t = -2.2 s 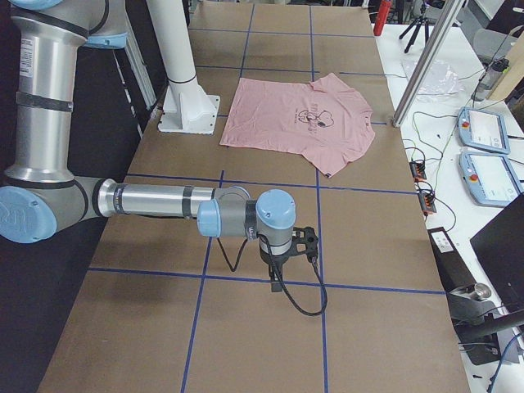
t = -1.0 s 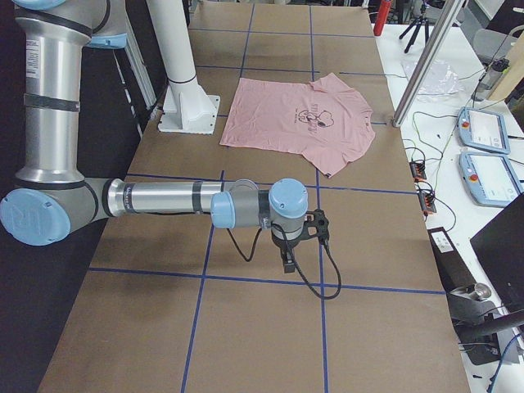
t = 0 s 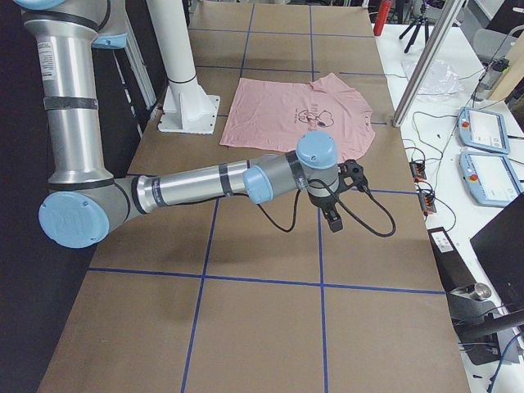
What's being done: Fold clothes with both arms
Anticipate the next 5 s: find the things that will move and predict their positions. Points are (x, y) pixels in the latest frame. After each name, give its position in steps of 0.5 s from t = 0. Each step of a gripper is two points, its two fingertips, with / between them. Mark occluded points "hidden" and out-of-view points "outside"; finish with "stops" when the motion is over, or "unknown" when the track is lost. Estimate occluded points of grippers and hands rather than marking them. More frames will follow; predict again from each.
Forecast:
robot's right gripper: (322, 201)/(335, 226) (347, 155)/(354, 177) (351, 142)/(353, 159) (341, 153)/(341, 165) (334, 166)/(334, 174) (330, 170)/(331, 178) (330, 170)/(331, 178) (331, 173)/(331, 181) (331, 174)/(331, 179) (331, 172)/(332, 177) (332, 167)/(332, 168)

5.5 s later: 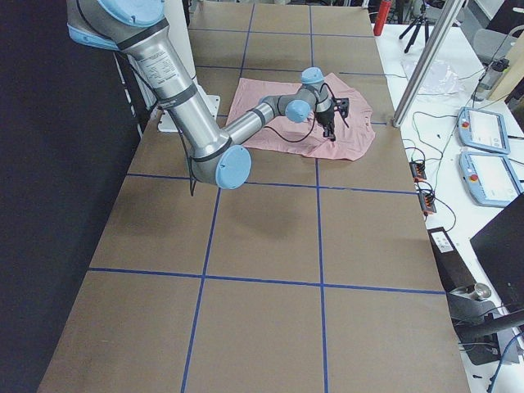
robot's left gripper: outside outside outside outside outside/(316, 1) (327, 11)/(321, 16) (330, 39)/(328, 44) (334, 58)/(333, 63) (331, 69)/(331, 73) (332, 73)/(332, 77) (332, 74)/(332, 79)
robot's right gripper: (333, 142)/(333, 142) (336, 128)/(336, 129) (337, 128)/(337, 129) (343, 120)/(343, 129) (346, 128)/(351, 143) (342, 166)/(352, 186) (337, 185)/(348, 207) (337, 187)/(348, 209) stops

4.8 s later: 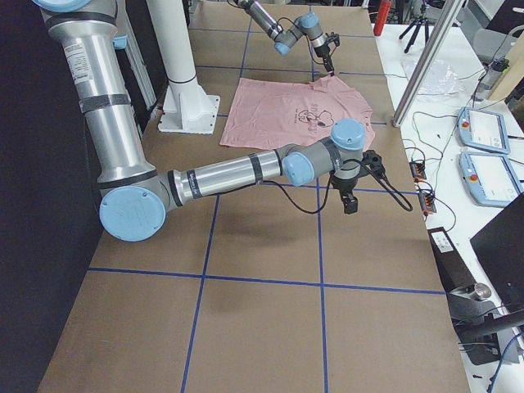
robot's left gripper: (332, 74)/(332, 78) (331, 76)/(331, 79) (332, 77)/(332, 78) (334, 76)/(334, 76) (333, 83)/(334, 83) (336, 91)/(336, 92) (335, 88)/(335, 93) (321, 72)/(319, 81) (304, 59)/(300, 65) (277, 61)/(274, 67) (262, 71)/(259, 76)
robot's right gripper: (337, 189)/(347, 211) (336, 190)/(346, 212) (335, 190)/(345, 213) (335, 190)/(345, 213) (335, 190)/(345, 213) (336, 188)/(345, 211) (336, 182)/(346, 205) (319, 144)/(323, 165) (275, 117)/(273, 136) (242, 119)/(237, 135) (235, 119)/(231, 135)

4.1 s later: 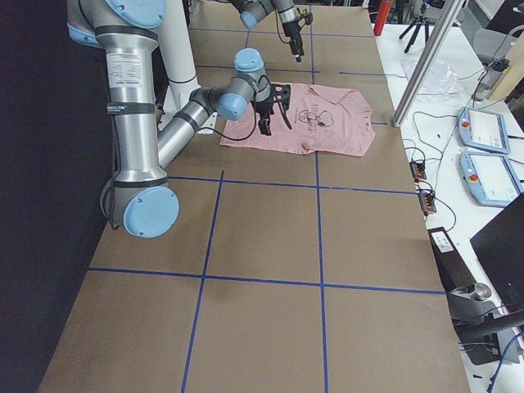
robot's left gripper: (298, 58)/(295, 64) (272, 64)/(269, 69) (260, 73)/(258, 78) (250, 78)/(248, 83) (247, 78)/(245, 83) (244, 79)/(243, 83) (244, 80)/(242, 84) stops
robot's right gripper: (265, 115)/(262, 134) (238, 119)/(234, 136) (235, 119)/(231, 135) (235, 119)/(231, 135) (235, 119)/(231, 135) (236, 119)/(231, 135) (236, 119)/(231, 135) (236, 119)/(231, 135) (236, 119)/(231, 135) (236, 119)/(231, 135) (238, 124)/(233, 139)

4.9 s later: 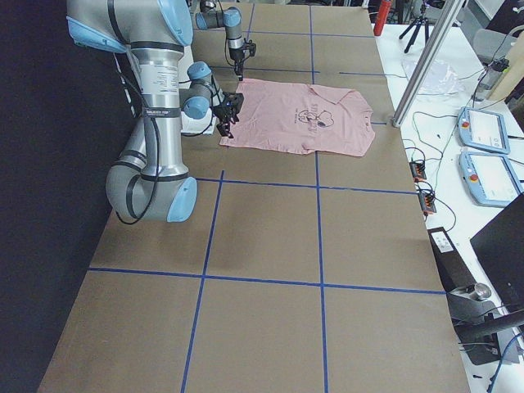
pink T-shirt: (297, 118) (297, 118) (297, 118) (297, 118) (297, 118) (297, 118) (287, 114) (275, 108) (281, 110) (289, 114) (294, 117)
robot's left gripper: (241, 83)/(241, 83) (241, 83)/(241, 84) (241, 84)/(241, 84) (241, 84)/(241, 84) (241, 84)/(241, 84) (241, 84)/(241, 84) (235, 71)/(235, 71) (225, 37)/(225, 37) (248, 44)/(248, 44) (291, 53)/(291, 53) (308, 67)/(308, 67)
robot's right gripper: (237, 122)/(232, 138) (233, 132)/(228, 142) (227, 138)/(223, 146) (226, 140)/(222, 148) (226, 142)/(223, 147) (225, 143)/(225, 143) (225, 122)/(225, 122) (217, 98)/(217, 99) (237, 94)/(237, 94) (288, 106)/(288, 106) (315, 123)/(315, 123)

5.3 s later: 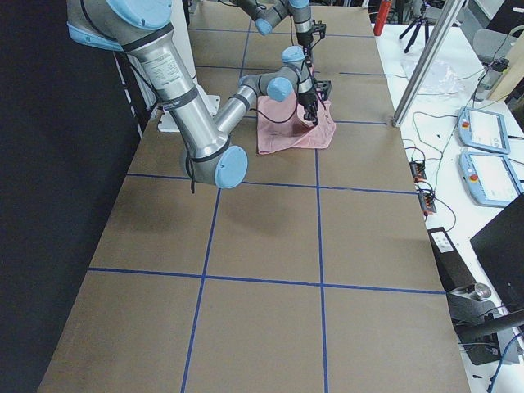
robot's left gripper: (313, 75)/(313, 75) (313, 77)/(313, 78) (314, 75)/(313, 78) (296, 69)/(293, 77) (271, 79)/(270, 85) (266, 80)/(265, 86) (265, 82)/(264, 87) (263, 84)/(262, 88) (262, 86)/(262, 88) (263, 85)/(263, 85) (279, 77)/(279, 77)

